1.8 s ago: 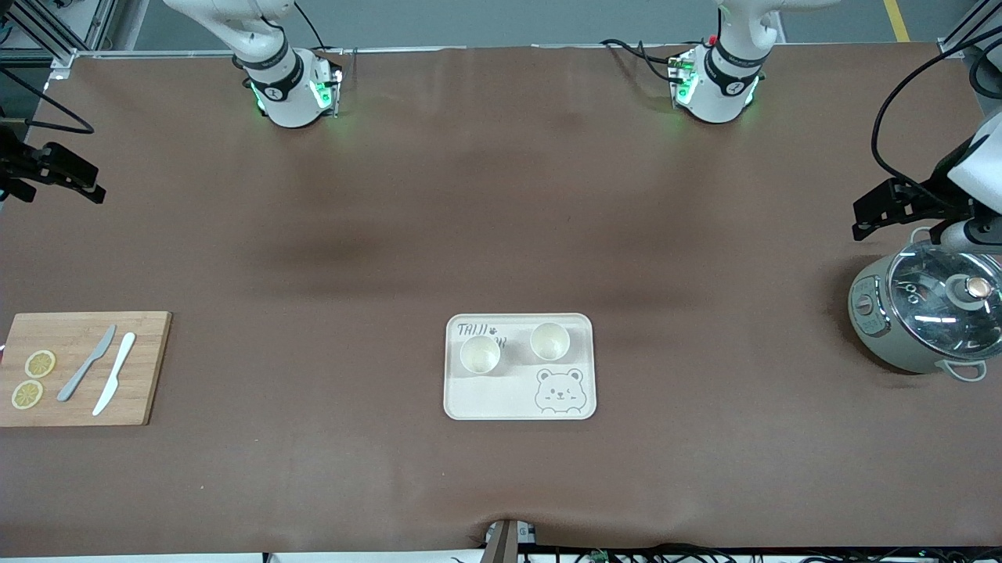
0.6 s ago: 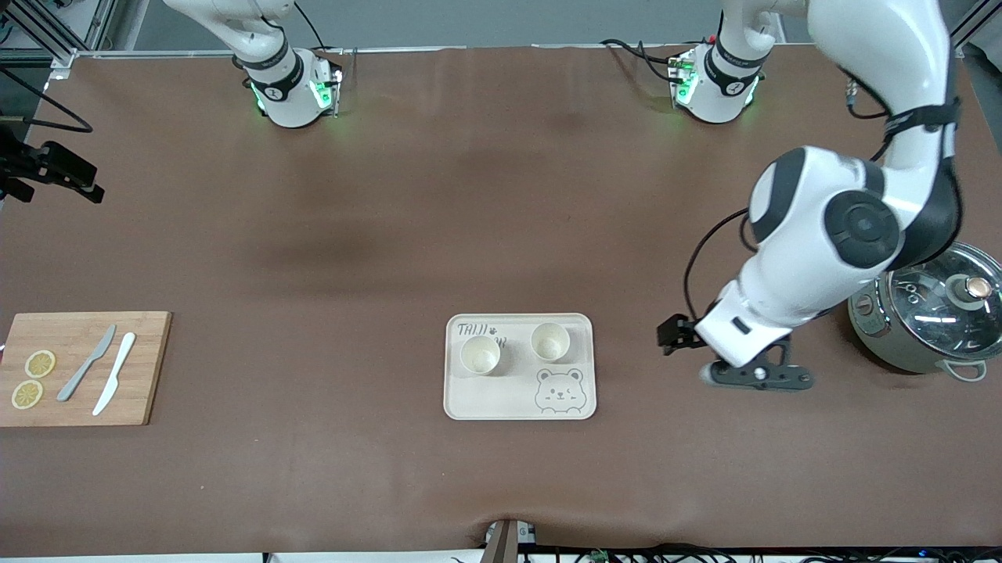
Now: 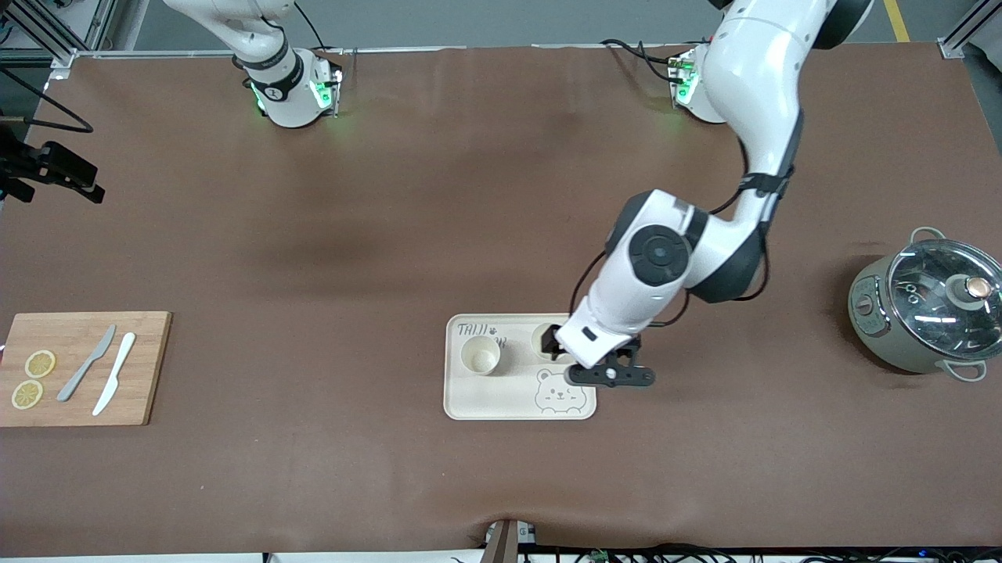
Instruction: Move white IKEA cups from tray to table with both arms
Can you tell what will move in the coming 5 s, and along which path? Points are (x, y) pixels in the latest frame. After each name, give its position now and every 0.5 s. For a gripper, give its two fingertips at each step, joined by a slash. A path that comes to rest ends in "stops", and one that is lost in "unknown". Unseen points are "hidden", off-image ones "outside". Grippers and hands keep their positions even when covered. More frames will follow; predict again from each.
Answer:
white cup: (549, 341) (549, 341) (549, 341) (549, 341) (549, 341) (549, 341) (549, 341) (562, 331) (581, 315) (619, 305) (661, 295)
robot's left gripper: (555, 356)/(605, 358) (540, 355)/(586, 356) (545, 353)/(589, 352) (545, 346)/(589, 344) (551, 335)/(594, 333) (550, 337)/(592, 335) (552, 339)/(587, 336) (568, 340)/(572, 340) (590, 324)/(592, 324) (647, 289)/(649, 289) (682, 288)/(684, 288)
robot's right gripper: (36, 197)/(101, 198) (35, 197)/(100, 198) (38, 200)/(102, 201) (37, 201)/(102, 202) (36, 206)/(101, 207) (35, 211)/(101, 211) (53, 227)/(117, 226) (183, 286)/(237, 290) (286, 330)/(335, 337) (364, 337)/(411, 339) (405, 340)/(451, 339)

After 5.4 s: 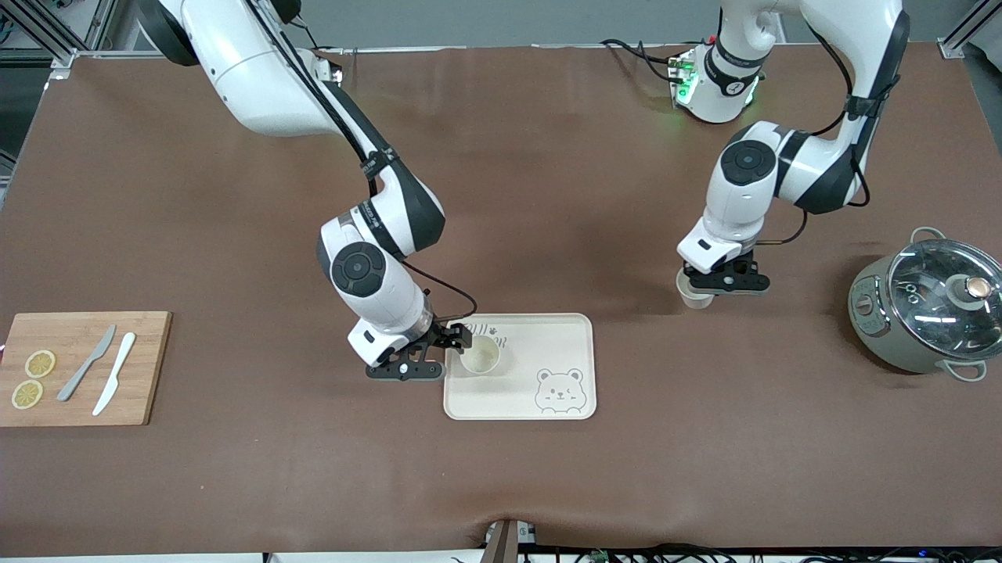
white cup: (694, 288) (725, 296) (727, 300) stops
white cup: (479, 353) (479, 353) (479, 353) (479, 353) (479, 353) (479, 353) (478, 352) (470, 347) (449, 345) (428, 343) (338, 322)
robot's left gripper: (713, 292)/(714, 292) (746, 299)/(747, 299) (741, 308)/(742, 308) (739, 310)/(742, 310) (724, 306)/(756, 311) (724, 307)/(768, 313) (732, 308)/(777, 313) (744, 306)/(791, 310) (750, 308)/(799, 311) (758, 306)/(813, 310) (739, 306)/(796, 312)
robot's right gripper: (415, 349)/(460, 348) (428, 355)/(471, 352) (434, 353)/(477, 350) (443, 350)/(485, 346) (443, 350)/(485, 347) (444, 351)/(482, 348) (450, 354)/(472, 351) (461, 353)/(462, 353) (458, 358)/(460, 357) (428, 354)/(429, 354) (317, 327)/(319, 327)

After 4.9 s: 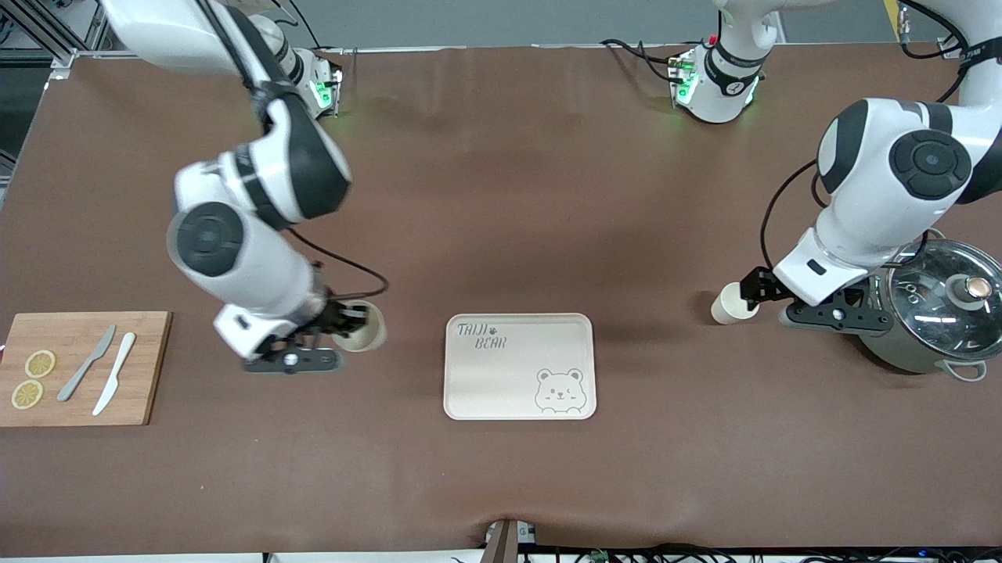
white cup: (362, 327) (239, 309) (181, 311) (190, 324) (214, 338) (233, 349) (237, 352) stops
robot's left gripper: (749, 307)/(806, 312) (740, 303)/(800, 311) (763, 303)/(825, 309) (774, 261)/(840, 263) (815, 225)/(885, 224) (854, 225)/(924, 227) (857, 225)/(926, 227) (853, 224)/(922, 227) (843, 200)/(912, 215) (849, 196)/(919, 211) (857, 197)/(928, 211)
robot's right gripper: (341, 331)/(343, 331) (225, 313)/(227, 313) (145, 314)/(147, 314) (171, 330)/(173, 330) (201, 344)/(202, 344) (224, 357)/(226, 357) (226, 359)/(227, 359) (226, 359)/(228, 359) (216, 361)/(237, 357) (200, 365)/(242, 357) (170, 365)/(214, 355)

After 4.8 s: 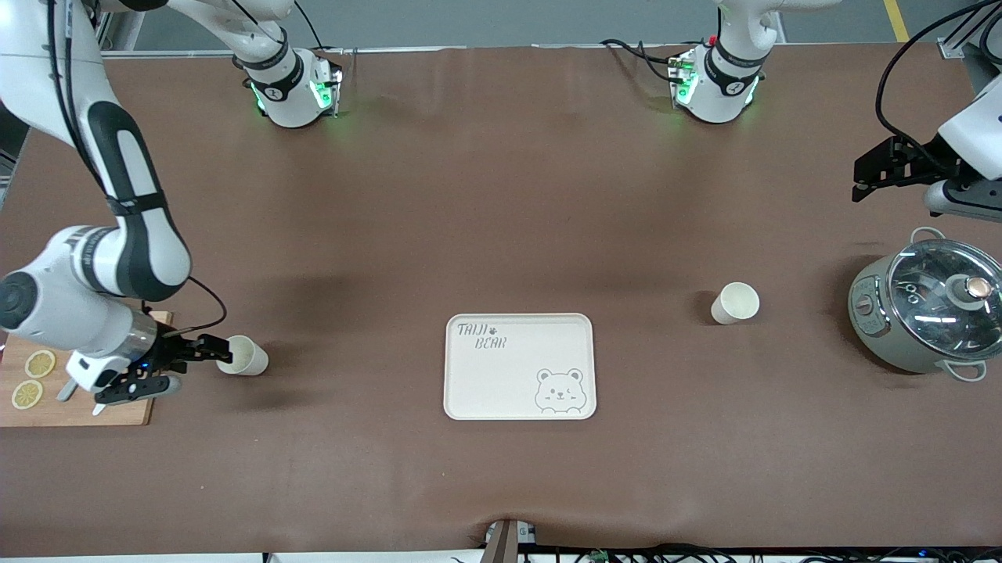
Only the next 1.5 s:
robot's right gripper: (186, 367)/(229, 358) (117, 344)/(168, 335) (38, 260)/(102, 251) (40, 223)/(104, 220)

